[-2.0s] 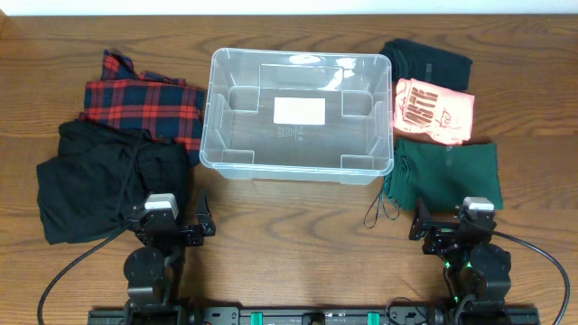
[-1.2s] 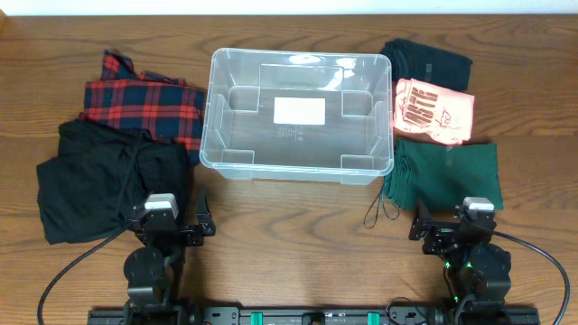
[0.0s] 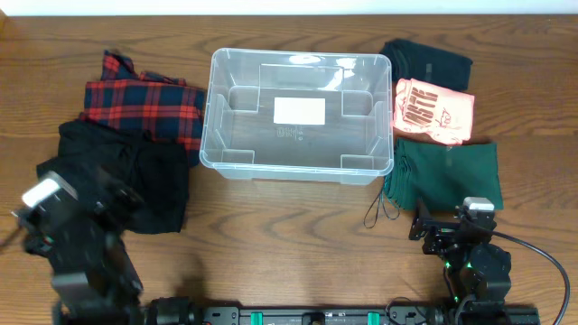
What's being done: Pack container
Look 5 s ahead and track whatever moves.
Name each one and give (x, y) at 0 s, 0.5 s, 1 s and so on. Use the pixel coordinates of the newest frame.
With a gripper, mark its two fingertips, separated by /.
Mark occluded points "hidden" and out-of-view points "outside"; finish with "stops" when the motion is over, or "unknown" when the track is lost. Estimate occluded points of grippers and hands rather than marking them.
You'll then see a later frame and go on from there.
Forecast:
black garment: (115, 181) (115, 181) (115, 181) (115, 181) (115, 181) (115, 181) (115, 181) (115, 181) (115, 181) (118, 176) (125, 164)
robot's left gripper: (40, 201)/(95, 163) (49, 186)/(106, 159) (73, 193)/(120, 163) (23, 237)/(36, 188) (56, 252)/(55, 210) (66, 260)/(71, 220) (65, 235)/(79, 199) (65, 252)/(78, 213) (68, 243)/(82, 207) (82, 222)/(88, 204) (83, 197)/(84, 195)

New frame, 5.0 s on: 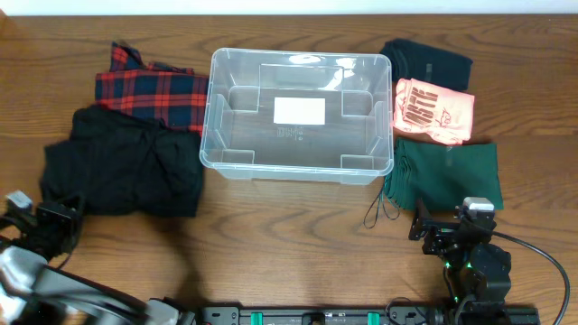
black garment: (125, 164) (50, 142) (179, 69) (295, 61) (316, 75) (313, 83) (310, 88) (294, 99) stops
clear plastic bin: (297, 116) (297, 116) (297, 116) (297, 116) (300, 111) (301, 107) stops
robot's left gripper: (83, 197)/(84, 195) (12, 119)/(13, 117) (140, 55)/(140, 55) (289, 35)/(290, 35) (305, 61)/(307, 61) (294, 80)/(296, 79) (269, 100)/(294, 74) (249, 69)/(279, 52) (262, 73)/(294, 68) (243, 45)/(279, 51) (269, 72)/(295, 79)

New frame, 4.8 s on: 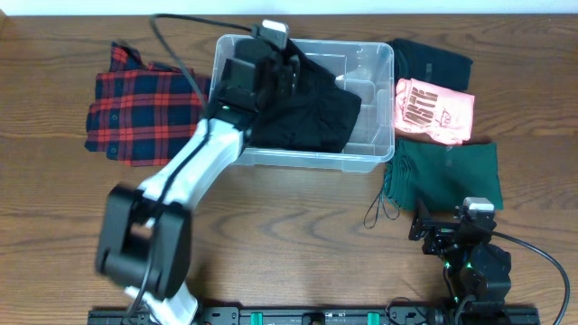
black garment: (294, 99) (291, 105) (288, 108) (285, 112) stops
red and navy plaid shirt: (147, 109) (147, 109) (147, 109) (147, 109) (147, 109) (147, 109) (147, 109) (147, 109) (148, 109) (157, 100) (156, 97)
robot's left gripper: (264, 49)/(295, 56) (266, 99)/(287, 103) (263, 77)/(289, 80) (258, 74)/(283, 79) (254, 93)/(278, 99) (150, 46)/(205, 41) (59, 140)/(84, 102) (87, 169)/(98, 133) (103, 156)/(111, 125) (137, 129)/(144, 114) (134, 109)/(134, 108)

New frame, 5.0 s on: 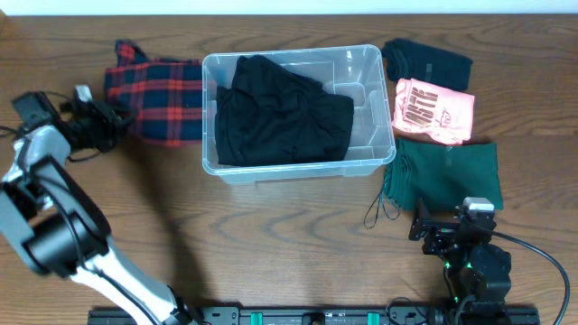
red and navy plaid shirt: (156, 97) (223, 97) (290, 97) (357, 97) (341, 104) (325, 111) (313, 115) stops
robot's left gripper: (134, 109)/(134, 108) (115, 45)/(115, 45) (299, 27)/(300, 27) (338, 79)/(339, 79) (295, 121)/(296, 121) (288, 82)/(289, 82) (258, 132)/(285, 122) (247, 91)/(279, 84) (267, 101)/(293, 99) (274, 124)/(296, 120) (267, 90)/(295, 85)

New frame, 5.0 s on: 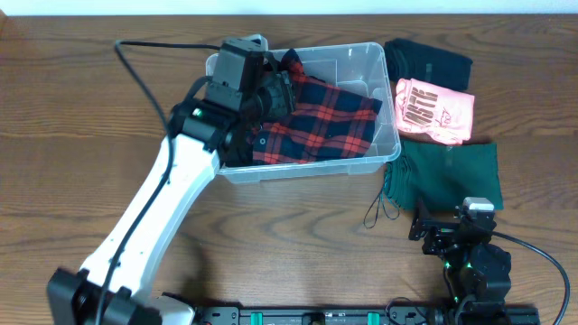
red and navy plaid shirt: (312, 114) (310, 113) (308, 111) (308, 112) (308, 112) (308, 112) (308, 112) (308, 112) (308, 112) (308, 112) (296, 114)
clear plastic bin: (302, 111) (302, 111) (303, 110) (303, 110) (303, 110) (303, 110) (303, 110) (303, 110) (303, 110) (303, 110) (289, 112)
robot's left gripper: (267, 90)/(295, 85) (316, 131)/(342, 133) (324, 133)/(349, 135) (265, 95)/(296, 91) (262, 136)/(289, 133) (228, 100)/(262, 92) (94, 112)/(150, 97) (80, 124)/(140, 108) (141, 99)/(185, 98) (188, 110)/(215, 111) (198, 119)/(215, 120)
robot's right gripper: (418, 199)/(463, 203) (418, 199)/(463, 203) (418, 199)/(463, 203) (418, 199)/(463, 203) (418, 199)/(463, 203) (418, 199)/(463, 203) (418, 199)/(463, 203) (422, 187)/(466, 192) (419, 195)/(460, 202) stops

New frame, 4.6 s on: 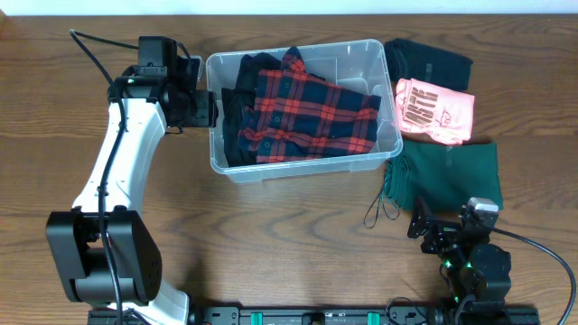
black garment: (286, 112) (271, 113) (256, 114) (247, 115) stops
red and navy plaid shirt: (308, 112) (293, 114) (277, 117) (268, 118) stops
clear plastic bin: (303, 110) (286, 113) (270, 115) (260, 116) stops
folded green drawstring garment: (443, 176) (443, 176) (443, 176) (443, 176) (443, 176) (443, 176) (443, 176) (443, 176) (443, 176) (423, 174) (411, 164)
robot's left gripper: (190, 111)/(216, 112) (194, 120)/(210, 121) (159, 117)/(178, 118) (111, 105)/(161, 100) (47, 151)/(107, 125) stops
robot's right gripper: (418, 198)/(459, 204) (418, 198)/(459, 204) (418, 198)/(459, 204) (417, 200)/(462, 203) (416, 184)/(459, 184) (416, 152)/(460, 160) (476, 127)/(518, 140) (485, 162)/(518, 174) (474, 174)/(501, 183) (455, 181)/(458, 183) (445, 169)/(445, 169)

